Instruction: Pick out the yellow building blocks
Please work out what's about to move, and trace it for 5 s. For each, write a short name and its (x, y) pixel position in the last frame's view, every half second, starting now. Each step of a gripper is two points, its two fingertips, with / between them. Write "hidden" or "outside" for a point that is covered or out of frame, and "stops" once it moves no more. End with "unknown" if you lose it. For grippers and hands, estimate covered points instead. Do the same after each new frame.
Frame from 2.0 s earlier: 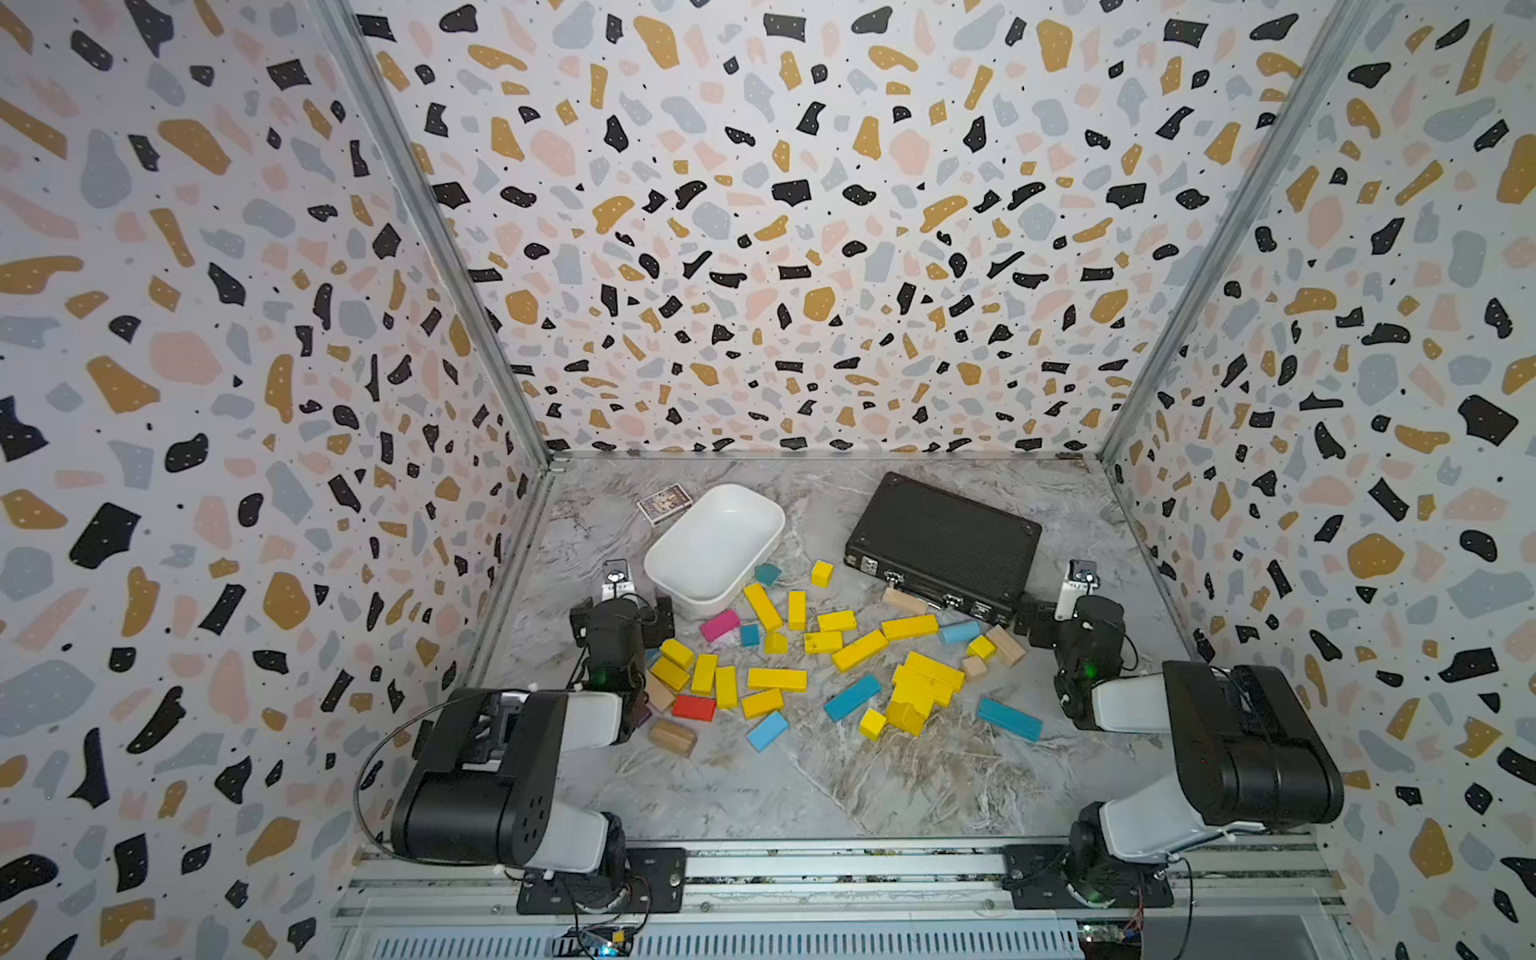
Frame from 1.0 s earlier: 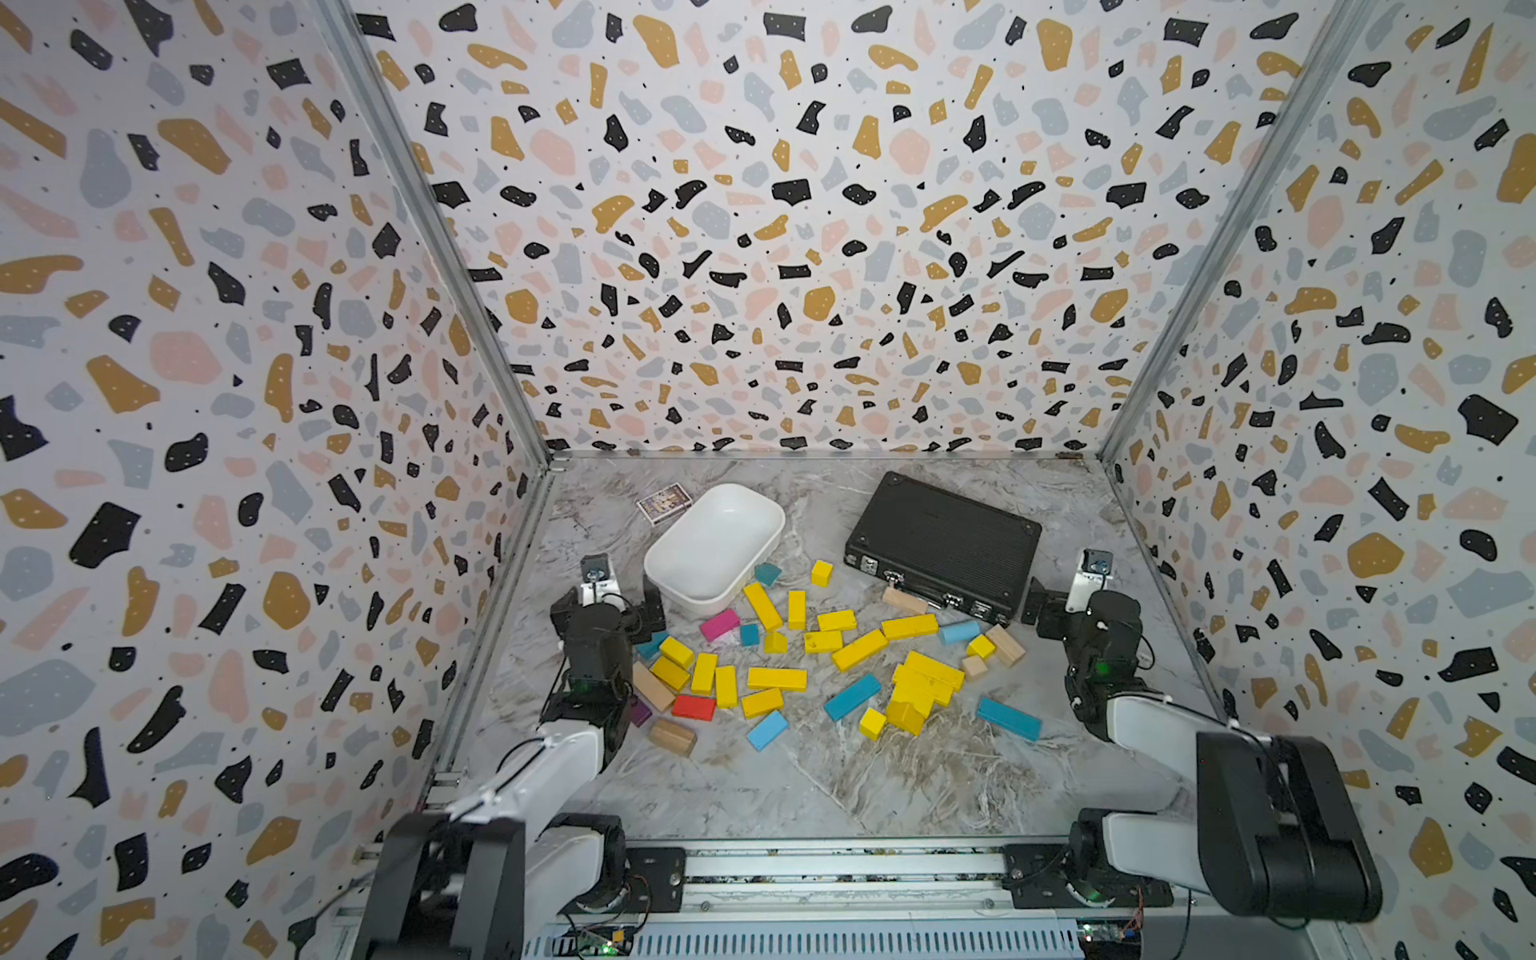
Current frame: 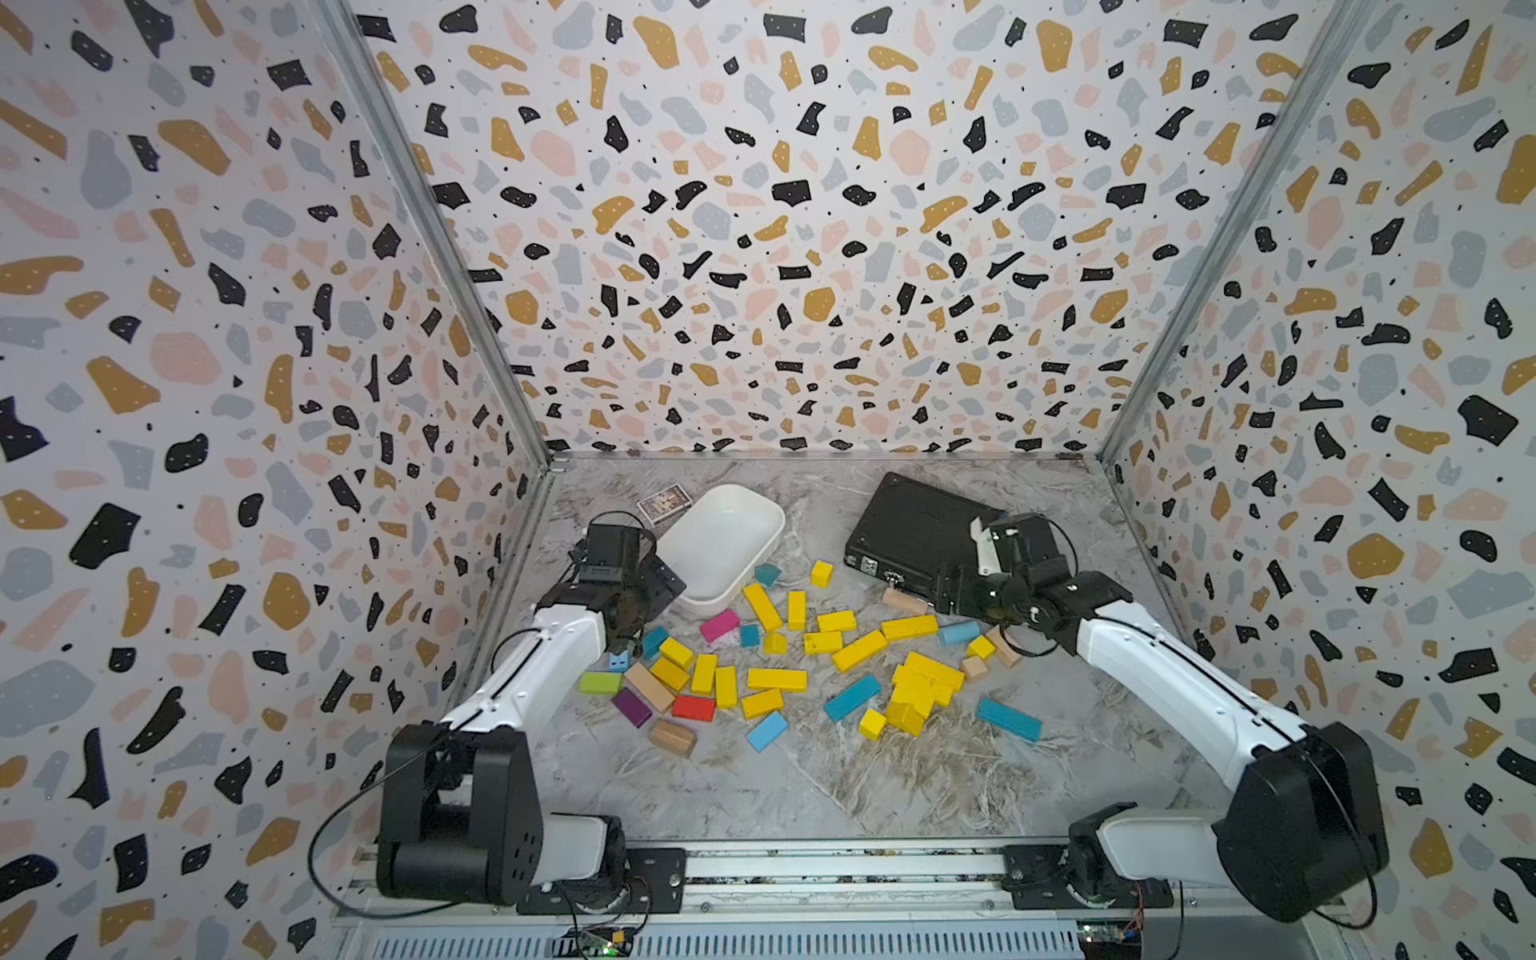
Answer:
small teal cube: (766, 574) (766, 574) (766, 574) (766, 574) (766, 574) (766, 574) (768, 576) (781, 589) (794, 602) stops
left gripper: (643, 605)/(677, 583) (648, 610)/(683, 582) (648, 611)/(680, 583) (646, 614)/(677, 589) (644, 616)/(674, 593) (649, 602)/(676, 583) (655, 596)/(681, 579) (651, 576)/(678, 561) (648, 557)/(674, 542) (671, 579)/(696, 558) (694, 601)/(717, 573)
right gripper: (943, 590)/(974, 612) (831, 594)/(858, 610) (789, 604)/(819, 610) (788, 607)/(813, 610) (791, 607)/(813, 607) (809, 599)/(830, 599) (814, 601)/(835, 598) (790, 583)/(810, 578) (766, 564)/(785, 557) (788, 577)/(809, 580) (810, 590)/(833, 603)

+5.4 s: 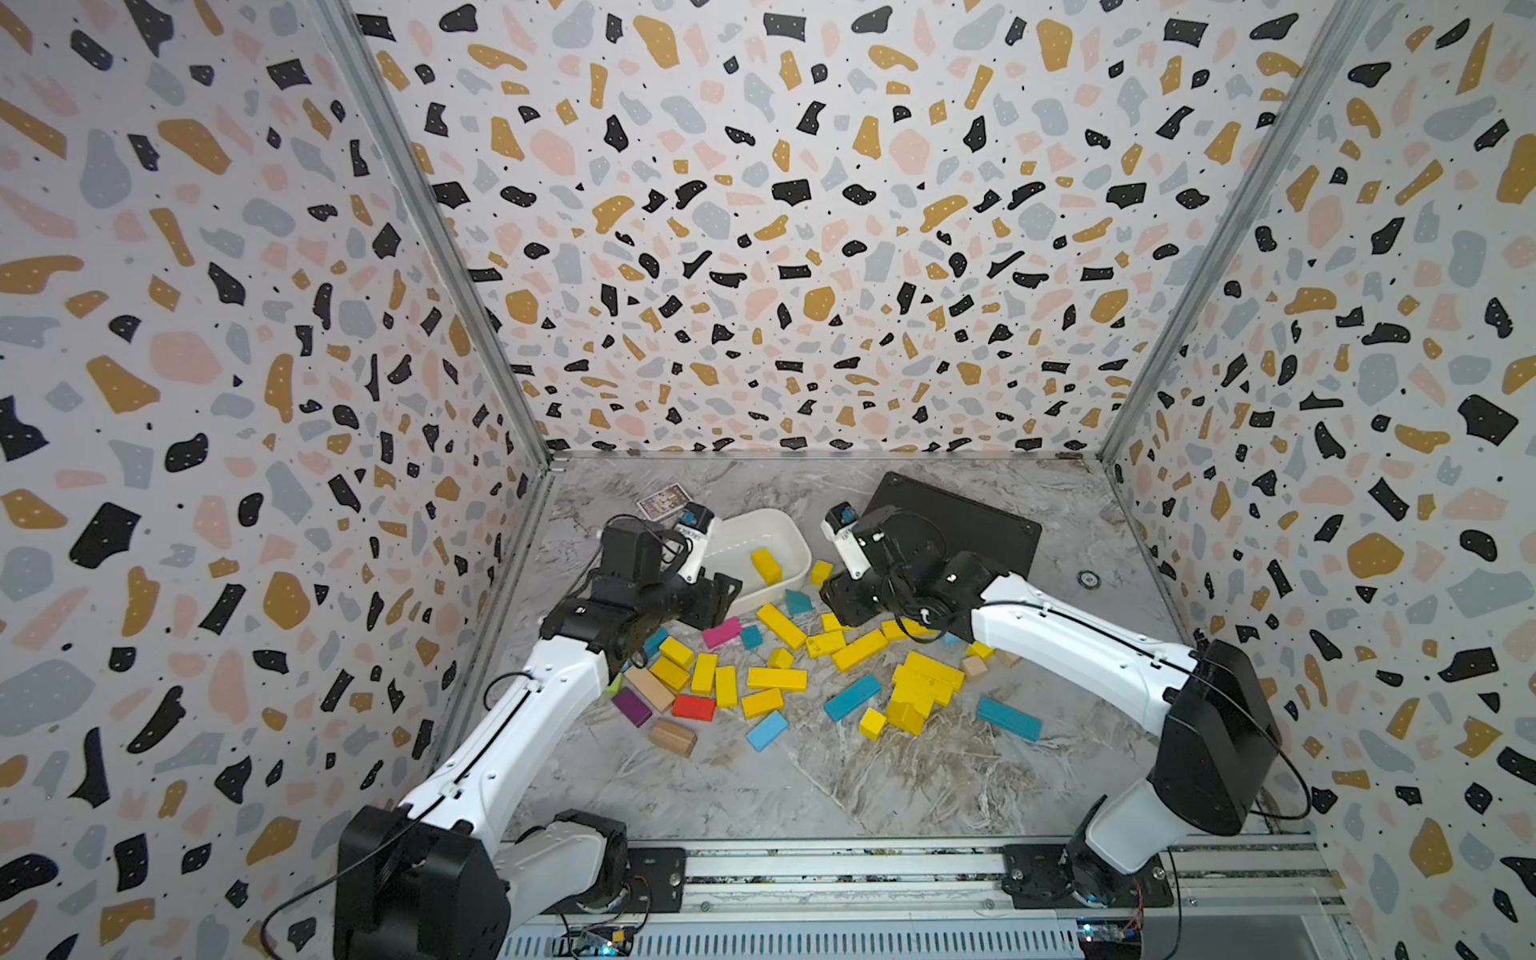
long yellow block: (775, 679) (775, 679) (775, 679) (775, 679) (775, 679) (778, 660) hidden hidden hidden (708, 588) (708, 588)
left gripper: (713, 619)/(734, 586) (744, 672)/(757, 639) (757, 692)/(766, 661) (761, 691)/(766, 665) (763, 691)/(766, 667) (761, 674)/(756, 655) (729, 625)/(741, 607) (704, 596)/(725, 582) (694, 599)/(723, 584) (684, 603)/(717, 583) (667, 619)/(701, 598)
right gripper: (828, 600)/(852, 622) (867, 631)/(890, 656) (883, 643)/(905, 670) (883, 643)/(905, 670) (883, 643)/(905, 670) (883, 641)/(905, 667) (885, 639)/(906, 666) (886, 638)/(907, 665) (883, 637)/(904, 663) (840, 623)/(865, 645) (792, 613)/(817, 634)

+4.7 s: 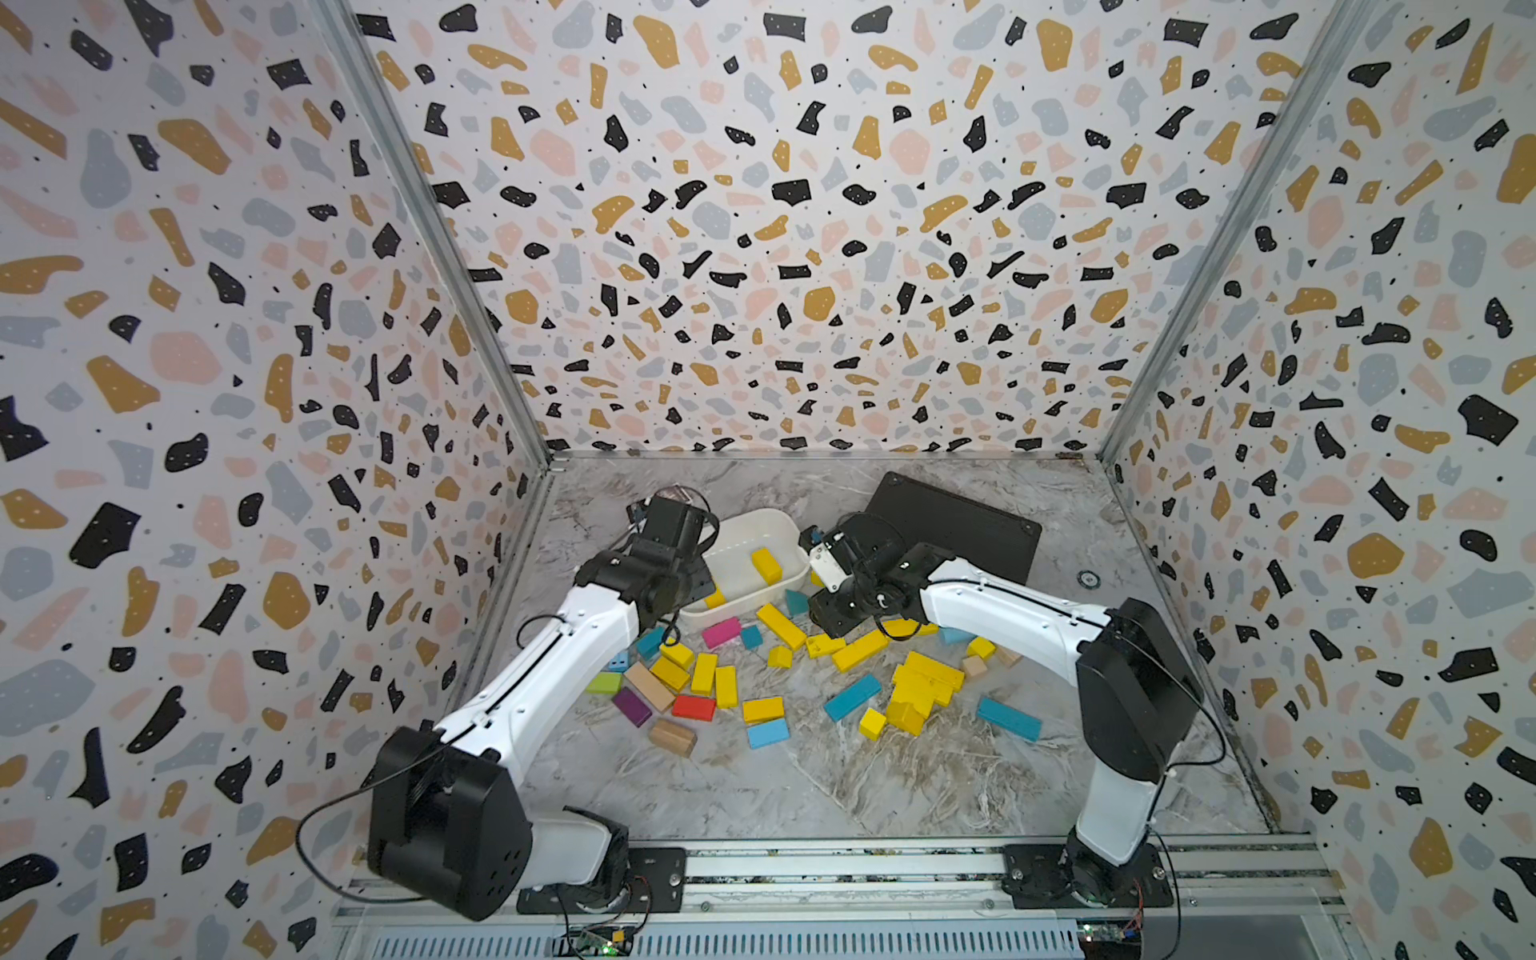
long yellow block: (780, 624) (779, 624) (778, 624) hidden hidden (778, 576) (771, 574) (759, 575) (734, 576) stops
left gripper: (679, 605)/(710, 583) (662, 624)/(698, 602) (662, 624)/(698, 602) (669, 622)/(702, 599) (699, 610)/(722, 580) (730, 598)/(742, 562) (753, 586)/(767, 557) (742, 577)/(755, 557) (715, 572)/(733, 558) stops
right gripper: (814, 614)/(840, 634) (783, 613)/(806, 634) (775, 617)/(794, 636) (776, 617)/(792, 628) (778, 604)/(793, 602) (780, 590)/(794, 576) (779, 588)/(794, 573) (779, 590)/(799, 580) (804, 594)/(827, 621) (844, 615)/(863, 644) (852, 646)/(875, 673)

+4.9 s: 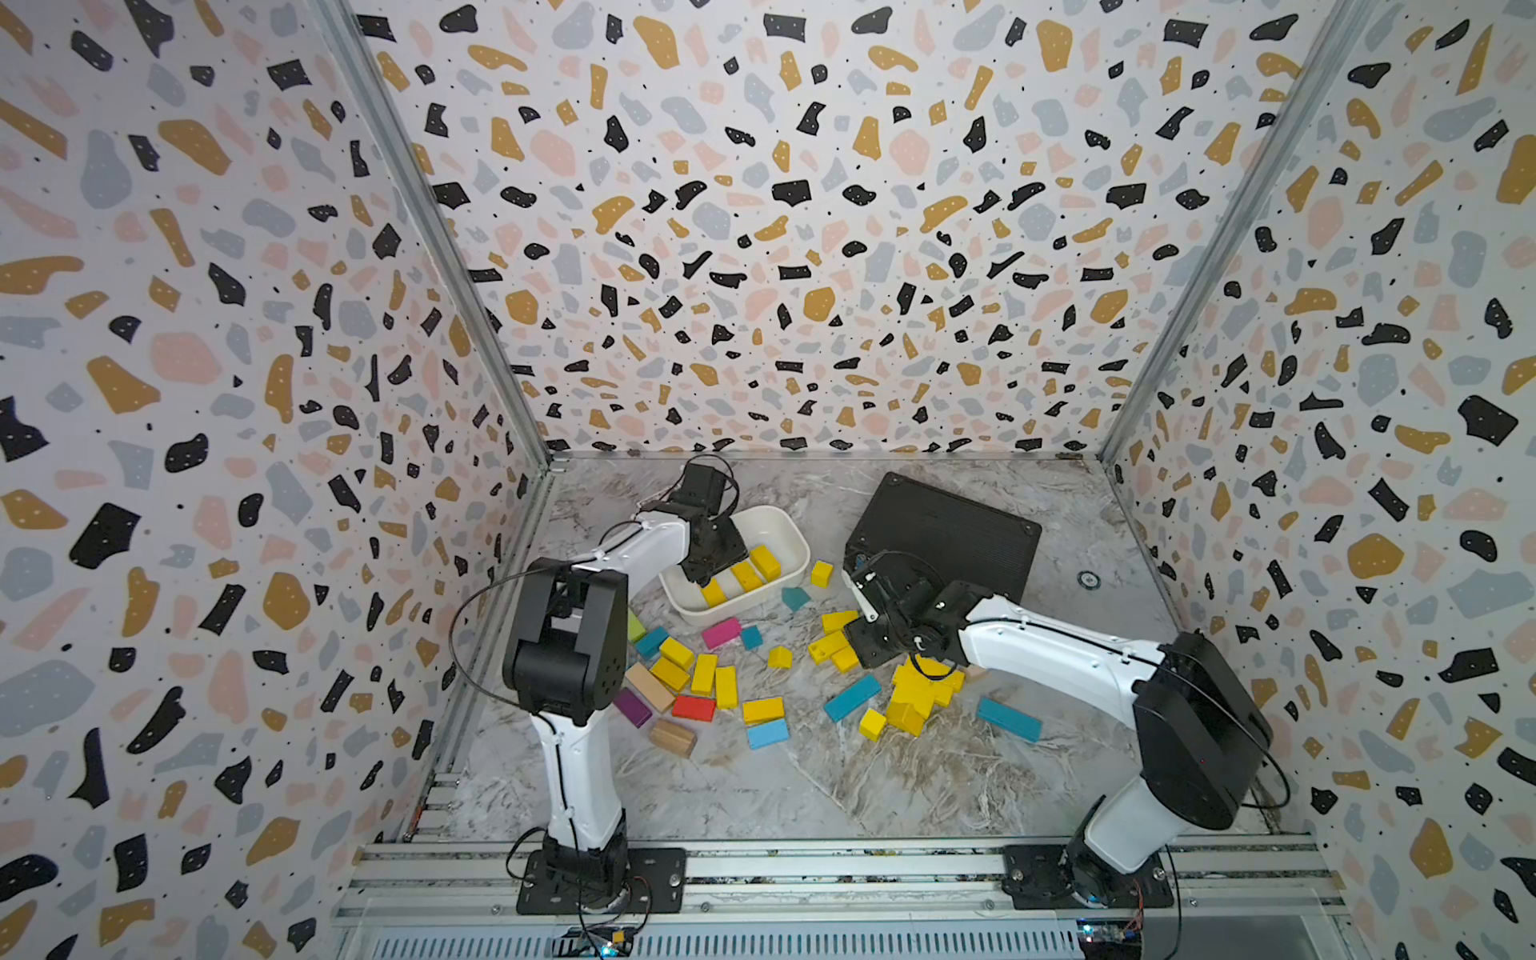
small yellow block: (871, 722) (871, 722) hidden hidden hidden hidden hidden hidden (790, 547) stops
left gripper: (710, 576)/(744, 554) (689, 576)/(720, 552) (679, 603)/(714, 579) (677, 610)/(713, 586) (674, 610)/(710, 586) (667, 614)/(702, 590) (659, 620)/(693, 596) (649, 632)/(683, 608) (652, 655)/(689, 627) stops
right gripper: (850, 636)/(871, 665) (864, 684)/(890, 706) (860, 714)/(887, 734) (861, 719)/(884, 735) (806, 641)/(826, 658) (777, 593)/(796, 606) (774, 565)/(793, 571) (771, 557)/(798, 564) (809, 574)/(834, 589) (838, 594)/(860, 614) (847, 602)/(869, 624)

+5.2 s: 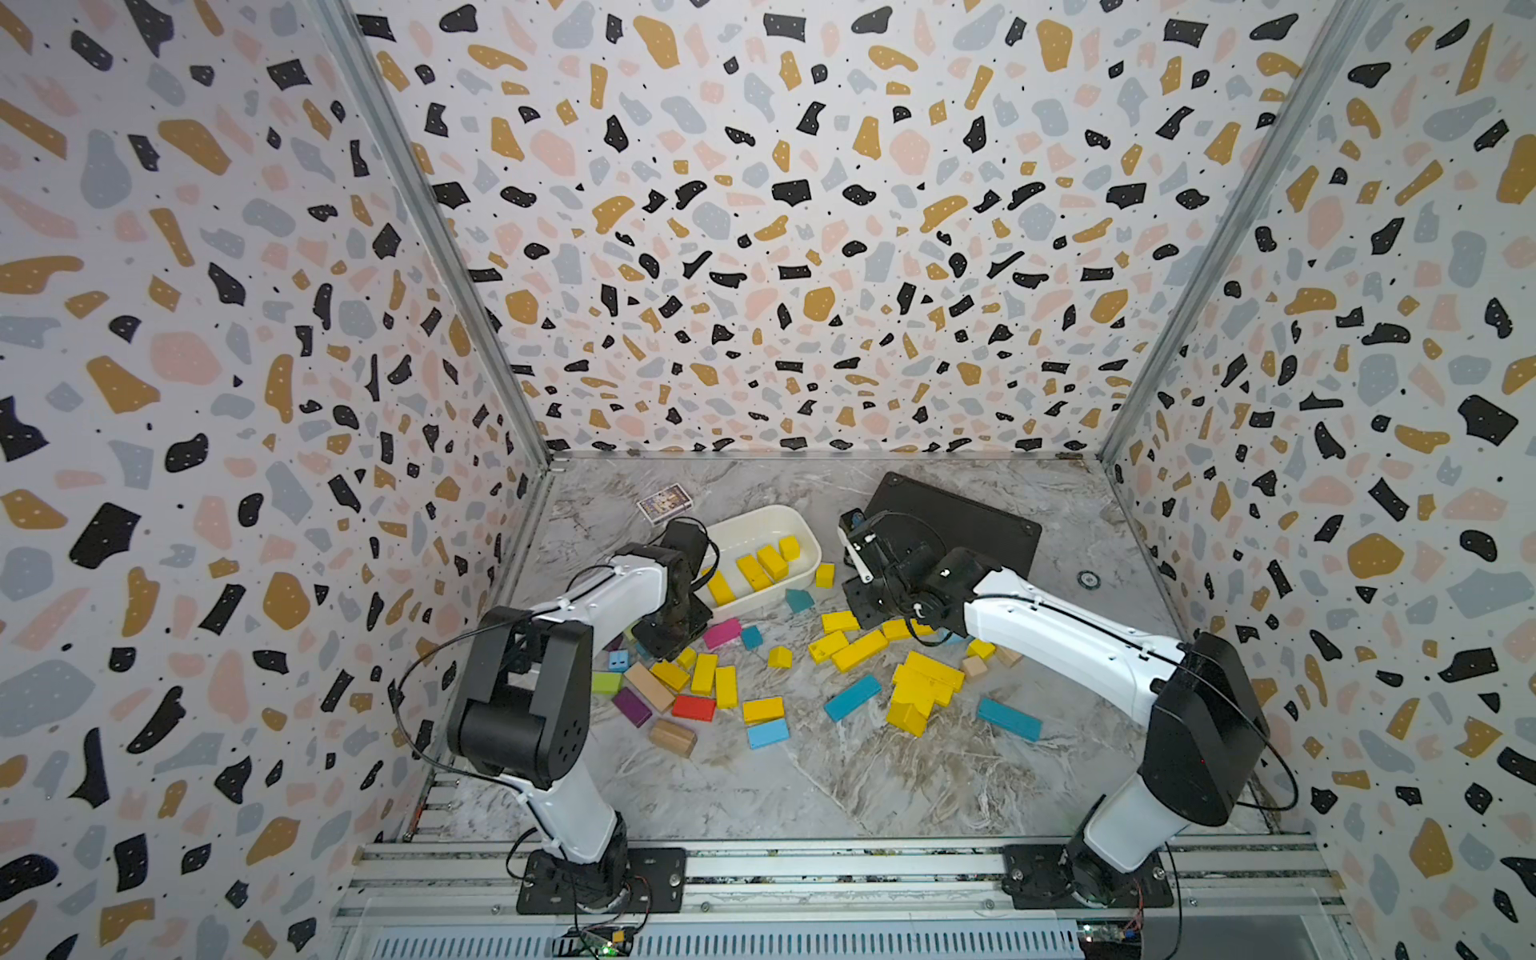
yellow rectangular block: (677, 653) hidden hidden hidden (730, 571) stops
left gripper: (665, 658)/(682, 638) (661, 650)/(679, 632) (657, 635)/(676, 618) (694, 581)/(713, 566) (715, 569)/(734, 557) (716, 575)/(743, 559) (700, 564)/(731, 546) (689, 579)/(723, 558) (682, 600)/(718, 576) stops
right gripper: (847, 602)/(869, 624) (848, 604)/(870, 625) (850, 605)/(871, 626) (852, 607)/(873, 630) (854, 607)/(875, 631) (854, 607)/(876, 631) (860, 623)/(884, 647) (876, 671)/(906, 690) (892, 723)/(928, 737) (890, 727)/(923, 739) (851, 676)/(875, 687)

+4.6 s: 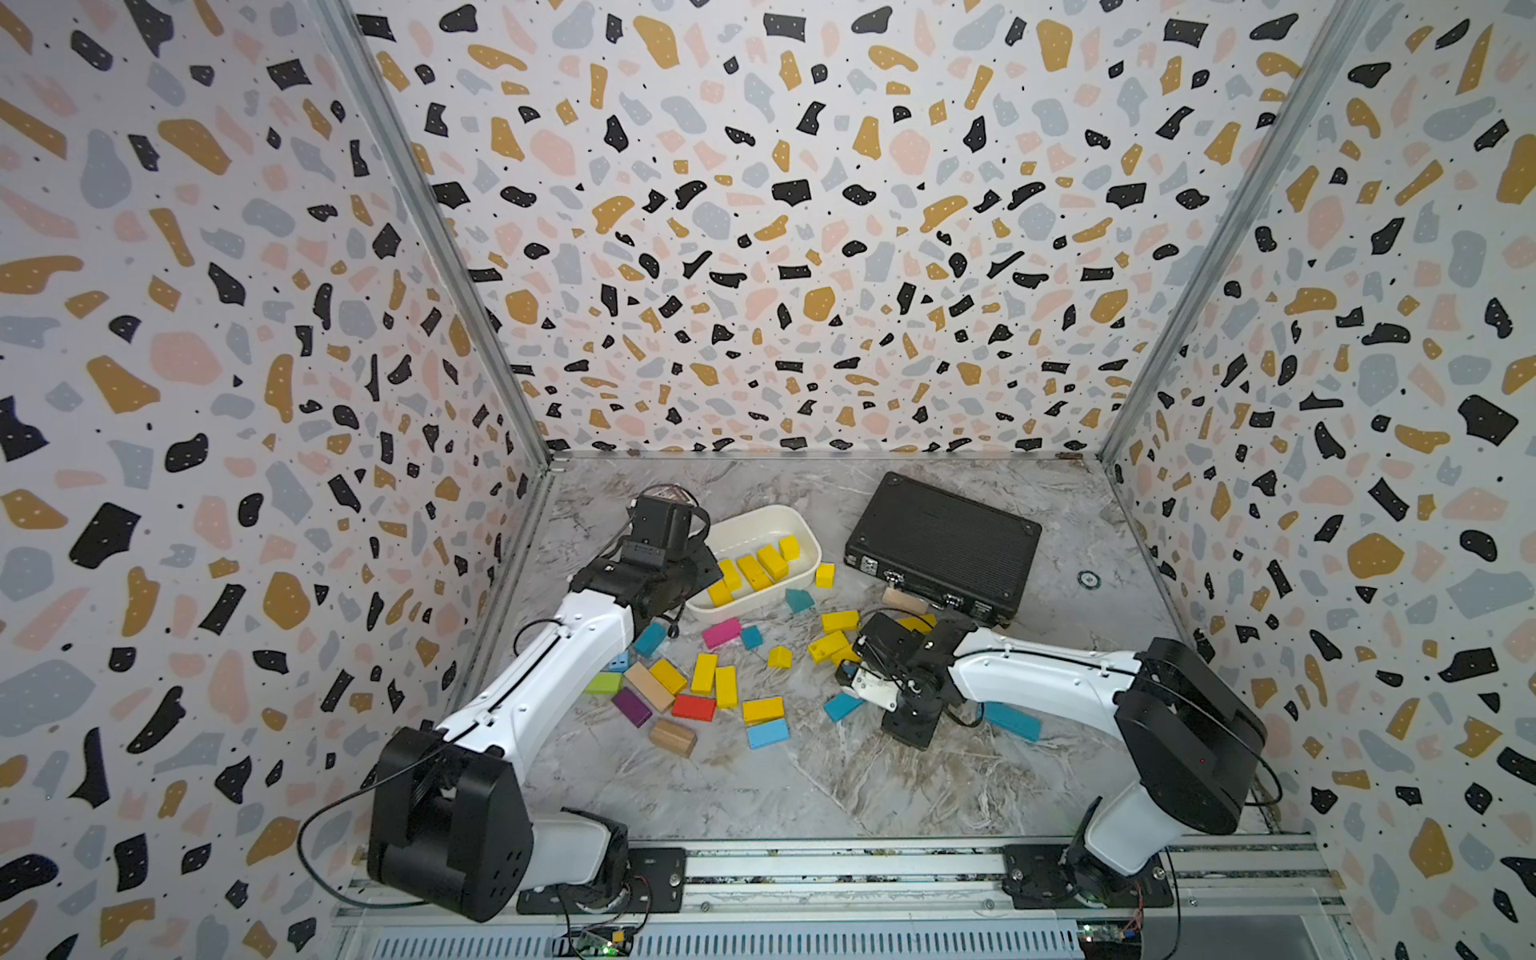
yellow rectangular block: hidden (818, 622) (777, 588) hidden hidden (751, 569) stops
left gripper: (682, 600)/(718, 576) (675, 602)/(711, 578) (656, 614)/(691, 588) (643, 639)/(678, 612) (641, 656)/(677, 630) (643, 666)/(679, 640) (652, 680)/(688, 647) (655, 684)/(689, 652) (657, 680)/(687, 655) stops
right gripper: (890, 727)/(922, 739) (841, 664)/(863, 674) (779, 602)/(798, 615) (747, 577)/(768, 593) (758, 576)/(781, 595) (790, 584)/(815, 606) (842, 617)/(866, 641) stops

